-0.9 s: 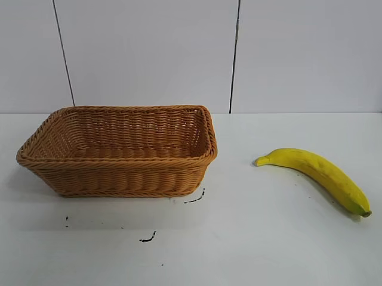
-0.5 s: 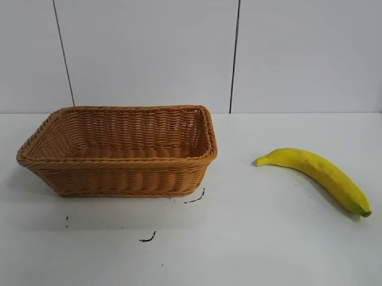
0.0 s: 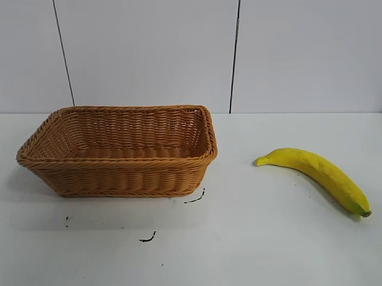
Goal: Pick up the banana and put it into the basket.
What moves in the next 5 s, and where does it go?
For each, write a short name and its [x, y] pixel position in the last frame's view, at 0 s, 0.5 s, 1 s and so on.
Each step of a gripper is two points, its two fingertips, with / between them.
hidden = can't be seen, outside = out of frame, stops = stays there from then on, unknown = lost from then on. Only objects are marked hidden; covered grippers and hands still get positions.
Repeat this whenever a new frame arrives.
yellow banana: [320, 174] [320, 174] [320, 174] [320, 174] [320, 174] [320, 174] [320, 174] [320, 174] [321, 169] [328, 134] [305, 86]
robot's right gripper: outside outside [365, 60]/outside [327, 108]/[357, 99] [315, 157]/[343, 148] [309, 176]/[336, 168] [316, 173]/[344, 166] [315, 175]/[342, 169] [325, 174]/[337, 171] [329, 109]/[343, 107] [284, 69]/[296, 66]

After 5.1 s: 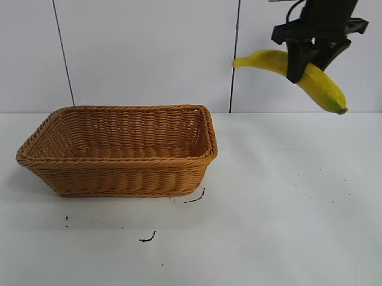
yellow banana: [297, 73] [232, 35] [140, 48] [125, 103] [124, 128] [128, 147] stops
robot's right gripper: [270, 58]/[282, 55] [187, 54]/[196, 46] [133, 78]/[140, 67] [133, 124]/[139, 113] [131, 135]/[142, 117] [126, 99]/[152, 84] [195, 59]/[225, 56] [283, 57]/[313, 56] [313, 66]/[347, 65] [376, 101]/outside outside

